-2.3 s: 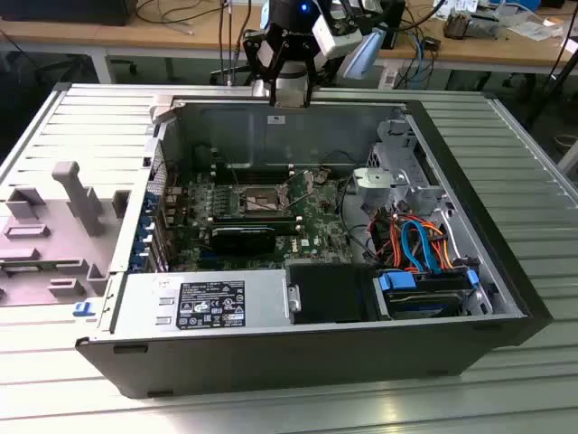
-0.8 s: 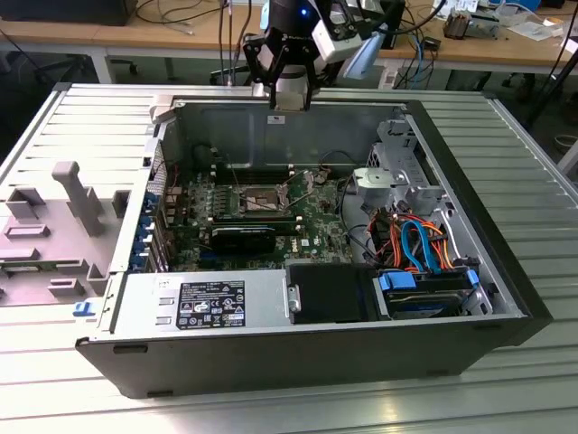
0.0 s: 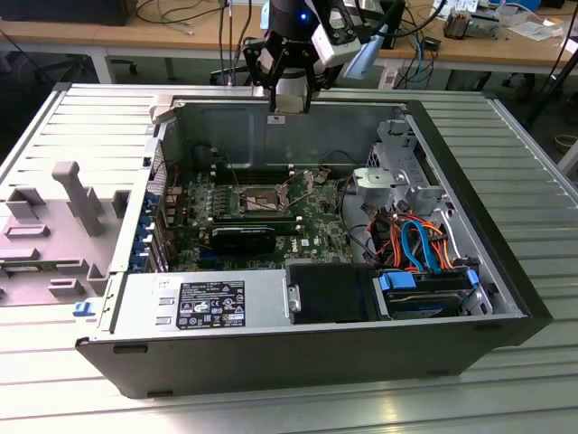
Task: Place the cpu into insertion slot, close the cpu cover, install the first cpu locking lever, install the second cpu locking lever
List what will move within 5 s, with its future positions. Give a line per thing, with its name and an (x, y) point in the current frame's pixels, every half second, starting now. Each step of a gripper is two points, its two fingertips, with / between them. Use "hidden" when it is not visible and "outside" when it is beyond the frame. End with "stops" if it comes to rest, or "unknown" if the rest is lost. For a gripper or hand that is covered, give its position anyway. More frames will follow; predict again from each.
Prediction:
square silver CPU: (290, 104) (290, 105) (290, 107) (290, 108) (290, 109) (290, 111) (290, 112) (290, 112) stops
gripper: (303, 110)/(274, 109) (303, 111)/(274, 109) (303, 112)/(274, 111) (304, 115)/(274, 114) (304, 116)/(275, 115) (304, 117)/(275, 116) (304, 118)/(275, 117) (304, 119)/(275, 118) (304, 120)/(275, 119) stops

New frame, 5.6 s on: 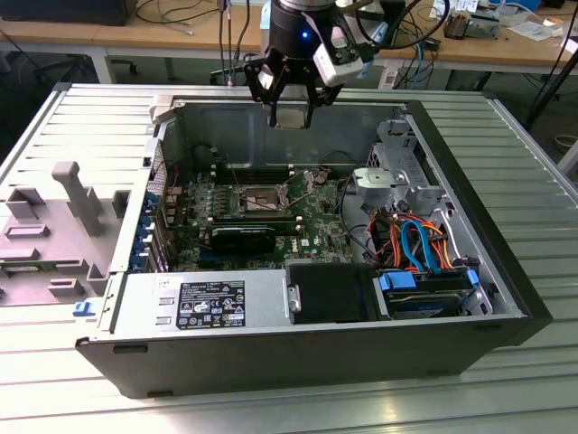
square silver CPU: (290, 118) (290, 119) (291, 120) (291, 121) (291, 123) (291, 124) (291, 125) (291, 126) (291, 128) (290, 131) (290, 134)
gripper: (304, 125)/(275, 124) (304, 126)/(275, 125) (304, 127)/(275, 126) (304, 128)/(275, 127) (305, 129)/(275, 128) (305, 130)/(275, 129) (305, 131)/(275, 130) (305, 133)/(275, 132) (305, 134)/(275, 133) (305, 137)/(275, 136) (304, 139)/(274, 138)

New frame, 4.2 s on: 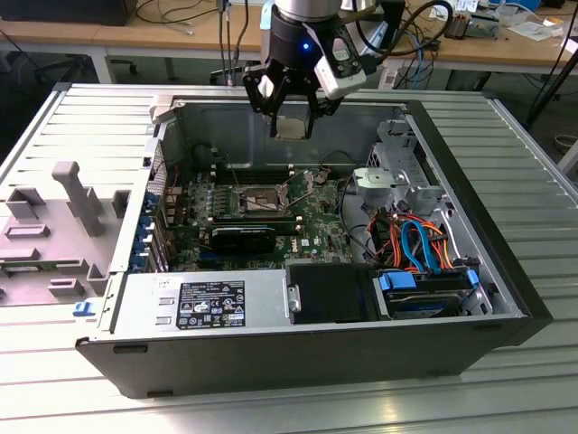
square silver CPU: (291, 129) (290, 132) (289, 135) (289, 137) (289, 138) (289, 139) (289, 141) stops
gripper: (305, 135)/(275, 134) (304, 138)/(274, 137) (304, 140)/(274, 139) (304, 143)/(274, 142) (304, 145)/(274, 144) (304, 146)/(274, 145) (304, 147)/(274, 146) stops

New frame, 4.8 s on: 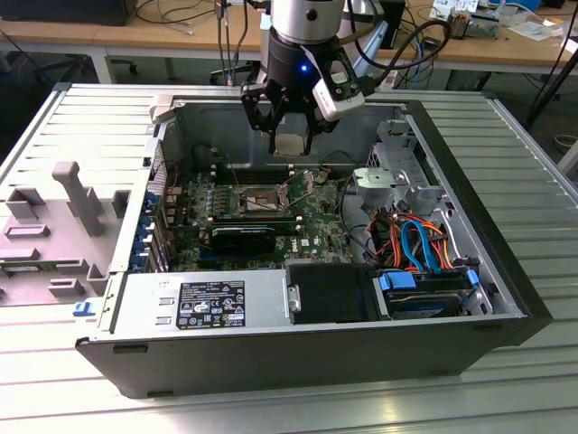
square silver CPU: (289, 145) (289, 146) (289, 147) (289, 147) (289, 149) (289, 151) (289, 153) stops
gripper: (304, 151)/(274, 150) (304, 152)/(274, 151) (304, 153)/(274, 152) (304, 154)/(274, 153) (304, 155)/(274, 154) (304, 156)/(274, 155) (304, 159)/(274, 158) stops

